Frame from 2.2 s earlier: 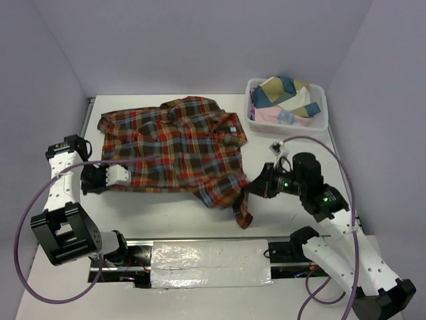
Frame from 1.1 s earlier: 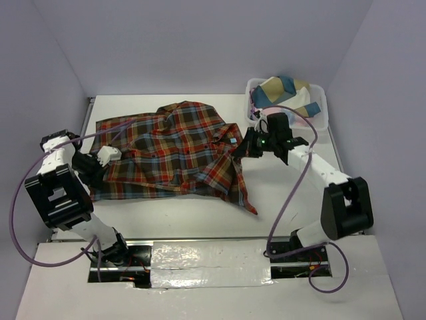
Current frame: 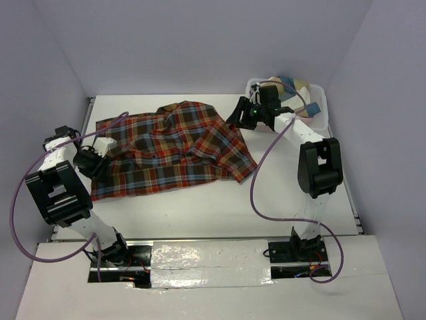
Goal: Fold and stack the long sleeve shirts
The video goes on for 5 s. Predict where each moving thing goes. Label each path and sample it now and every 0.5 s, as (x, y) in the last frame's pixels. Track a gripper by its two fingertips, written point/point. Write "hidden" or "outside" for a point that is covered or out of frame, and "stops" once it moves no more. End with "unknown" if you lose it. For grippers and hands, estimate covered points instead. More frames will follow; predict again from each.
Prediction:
red plaid long sleeve shirt: (172, 149) (172, 149) (172, 149) (177, 155) (185, 174) stops
robot's left gripper: (98, 176)/(106, 181) (95, 179)/(101, 191) (104, 189)/(107, 200) (103, 180)/(103, 180) (107, 209)/(107, 224) (95, 146)/(105, 154) (98, 154)/(114, 154) (114, 160)/(114, 160) (100, 156)/(100, 156) (97, 150)/(108, 151) (89, 149)/(93, 150)
robot's right gripper: (226, 122)/(235, 126) (241, 156)/(256, 163) (231, 167)/(244, 174) (248, 178)/(248, 178) (257, 213)/(263, 216) (259, 172)/(263, 173) (223, 130)/(238, 132) (211, 129)/(228, 132) (222, 131)/(222, 131) (224, 121)/(225, 122) (210, 116)/(218, 118)

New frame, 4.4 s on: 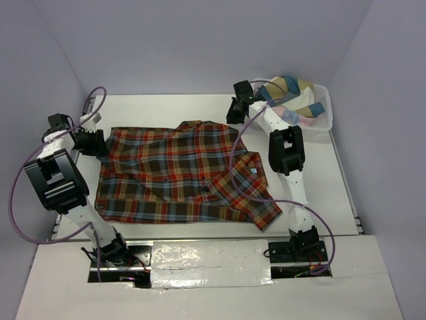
robot's left gripper: (101, 151)/(109, 152) (84, 140)/(95, 142) (94, 160)/(103, 167) (110, 153)/(118, 160) (107, 141)/(118, 145) (112, 138)/(123, 142) (120, 143)/(127, 145) (122, 151)/(126, 152) (121, 152)/(128, 154) (122, 147)/(123, 147) (122, 156)/(127, 158)
robot's right gripper: (227, 123)/(227, 123) (210, 115)/(217, 117) (220, 146)/(229, 147) (223, 147)/(232, 149) (223, 151)/(232, 152) (224, 151)/(232, 152) (224, 154)/(232, 155) (225, 157)/(233, 158) (226, 159)/(234, 160) stops

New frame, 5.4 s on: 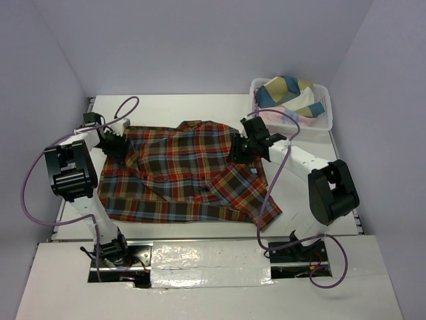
red plaid long sleeve shirt: (184, 175) (184, 175) (182, 175) (182, 175) (182, 175) (182, 175) (182, 175) (183, 174) (187, 163) stops
robot's left gripper: (124, 156)/(126, 156) (121, 154)/(121, 154) (102, 166)/(102, 166) (99, 177)/(99, 177) (86, 181)/(94, 181) (95, 137)/(108, 139) (103, 130)/(120, 132) (126, 130)/(126, 130) (120, 124)/(120, 124) (105, 111)/(122, 111) (83, 120)/(92, 125)
robot's right gripper: (227, 161)/(235, 162) (228, 162)/(235, 163) (230, 165)/(237, 166) (232, 166)/(240, 167) (254, 163)/(266, 167) (243, 147)/(256, 148) (220, 126)/(236, 123) (229, 130)/(229, 130) (236, 118)/(236, 118) (224, 111)/(236, 113) (223, 111)/(231, 109)

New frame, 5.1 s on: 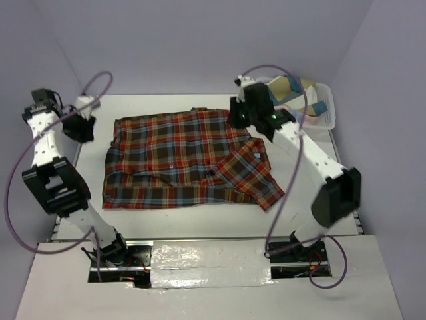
robot's left gripper: (88, 134)/(95, 139) (118, 177)/(124, 190) (118, 185)/(119, 189) (118, 188)/(118, 188) (119, 188)/(119, 188) (124, 181)/(127, 189) (128, 189)/(129, 190) (128, 190)/(128, 195) (127, 193)/(128, 198) (124, 185)/(125, 191) (124, 188)/(124, 188)
robot's right gripper: (228, 121)/(232, 120) (255, 171)/(271, 174) (261, 172)/(276, 177) (266, 182)/(275, 185) (273, 186)/(273, 186) (274, 183)/(274, 183) stops

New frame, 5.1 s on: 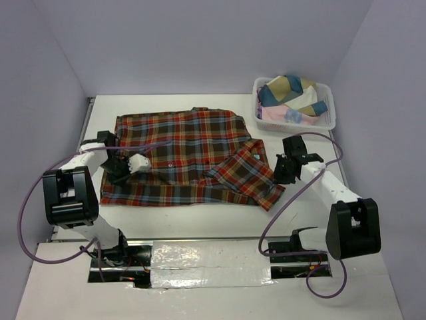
red plaid long sleeve shirt: (187, 159) (187, 158) (186, 155) (184, 153) (182, 150) stops
robot's left gripper: (124, 185)/(124, 185) (120, 178)/(120, 178) (116, 166)/(116, 166) (116, 161)/(116, 161) (115, 159)/(115, 159) (115, 156)/(117, 157) (127, 128)/(135, 137) (193, 140)/(191, 158) (223, 163)/(218, 183) (224, 167)/(224, 167) (224, 182)/(224, 182)
robot's right gripper: (275, 182)/(275, 182) (273, 173)/(273, 173) (274, 146)/(274, 146) (269, 116)/(269, 116) (262, 104)/(262, 104) (257, 100)/(257, 100) (242, 113)/(242, 113) (235, 156)/(235, 156) (234, 155)/(234, 155) (233, 156)/(233, 156) (248, 163)/(259, 169)

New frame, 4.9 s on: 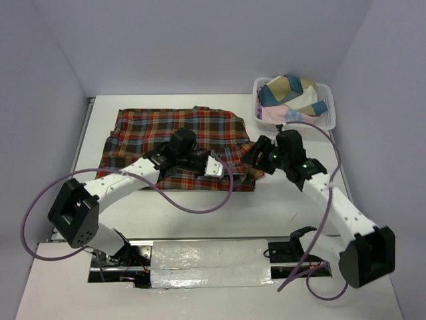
robot's left gripper: (224, 173)/(224, 173) (220, 177)/(220, 177) (218, 168)/(218, 170) (205, 151)/(213, 164) (197, 145)/(208, 158) (202, 144)/(212, 158) (204, 147)/(214, 162) (197, 134)/(208, 151) (116, 159)/(123, 178) (116, 177)/(116, 192) (120, 191)/(120, 191)
robot's right gripper: (242, 159)/(253, 165) (249, 170)/(260, 175) (245, 172)/(255, 177) (238, 169)/(244, 171) (233, 171)/(240, 172) (237, 175)/(237, 175) (243, 179)/(244, 180) (239, 176)/(255, 179) (242, 188)/(257, 195) (242, 189)/(246, 191) (254, 190)/(254, 190)

